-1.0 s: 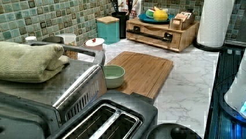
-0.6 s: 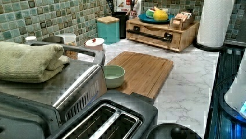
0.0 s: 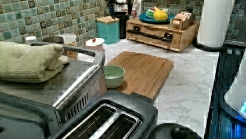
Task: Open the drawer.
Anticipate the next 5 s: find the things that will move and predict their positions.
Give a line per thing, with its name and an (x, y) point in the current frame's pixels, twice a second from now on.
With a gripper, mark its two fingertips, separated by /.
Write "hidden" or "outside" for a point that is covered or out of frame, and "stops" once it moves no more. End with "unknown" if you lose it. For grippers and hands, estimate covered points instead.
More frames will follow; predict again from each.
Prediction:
black two-finger robot gripper: (114, 19)/(129, 15) (121, 25)/(134, 20) (135, 28)/(146, 22) (138, 26)/(148, 21) (138, 30)/(148, 23) (140, 39)/(150, 32) (143, 42)/(152, 34) (143, 40)/(153, 33) (141, 38)/(152, 32) (138, 40)/(152, 34) (128, 47)/(141, 41)

